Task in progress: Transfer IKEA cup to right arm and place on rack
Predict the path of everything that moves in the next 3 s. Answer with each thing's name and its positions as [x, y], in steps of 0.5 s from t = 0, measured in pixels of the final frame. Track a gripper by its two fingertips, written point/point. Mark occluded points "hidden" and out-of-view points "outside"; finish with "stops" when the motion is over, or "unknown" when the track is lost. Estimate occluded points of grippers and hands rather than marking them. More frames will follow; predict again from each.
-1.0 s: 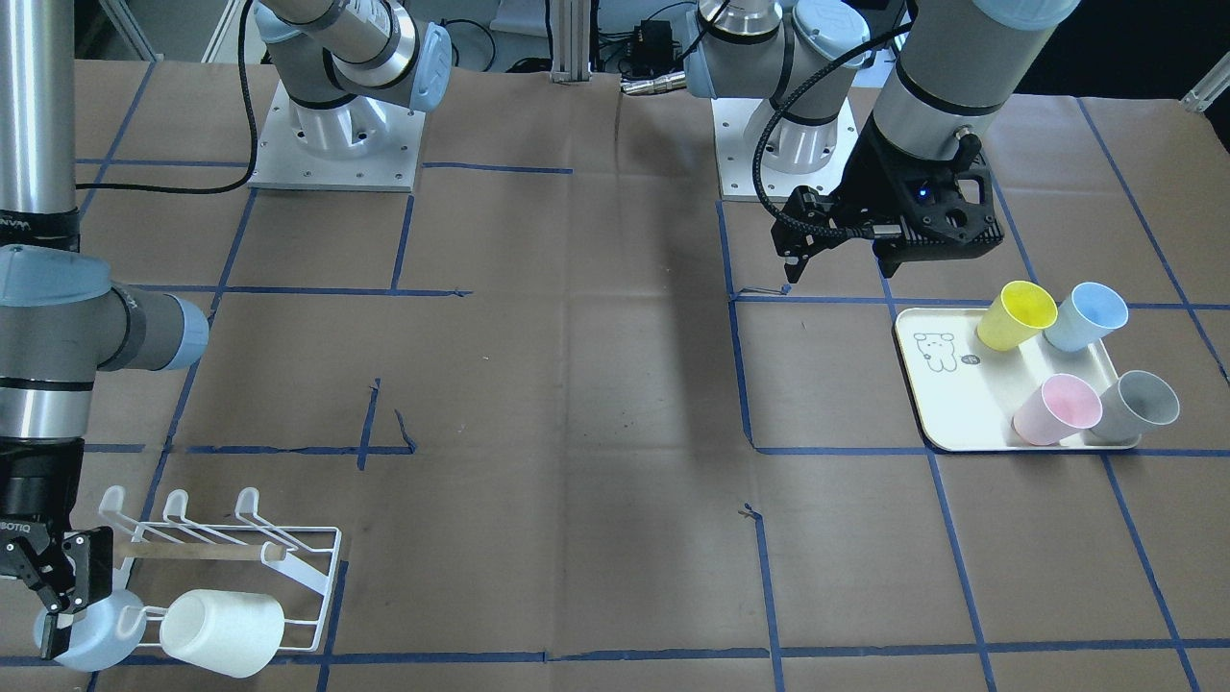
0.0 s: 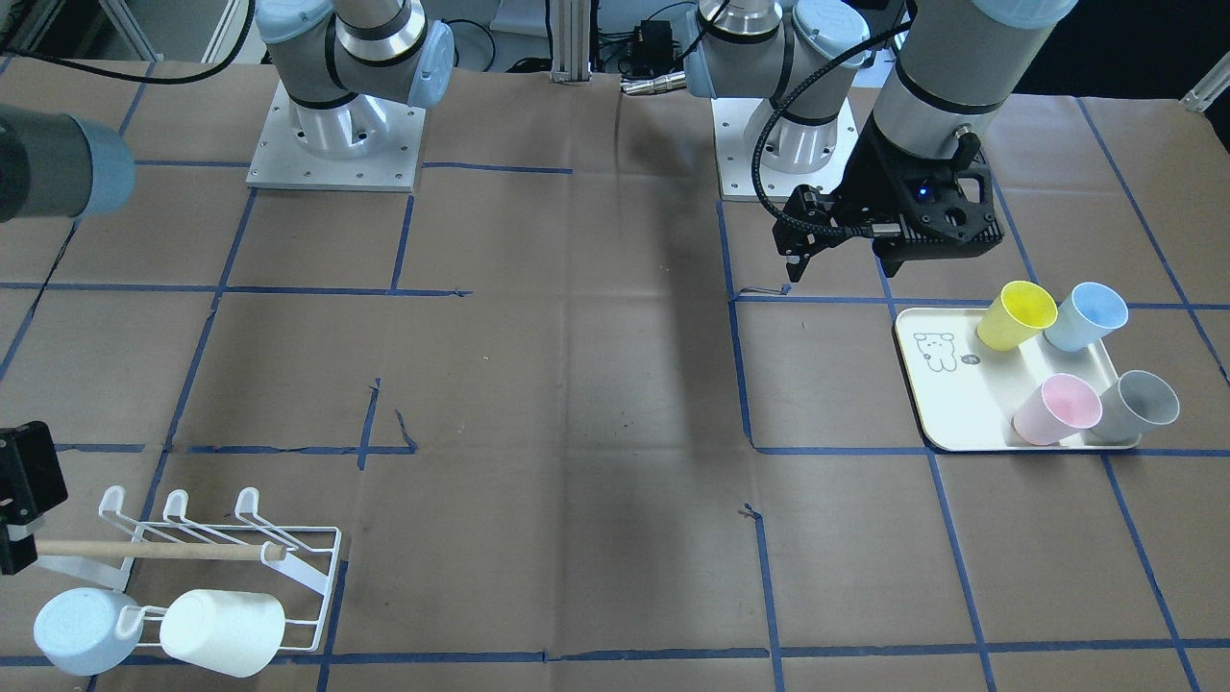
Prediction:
robot's right gripper: [27, 555]/outside [179, 427]/[69, 423] [295, 287]/[197, 281] [355, 229]/[259, 228] [375, 226]/[279, 227] stops

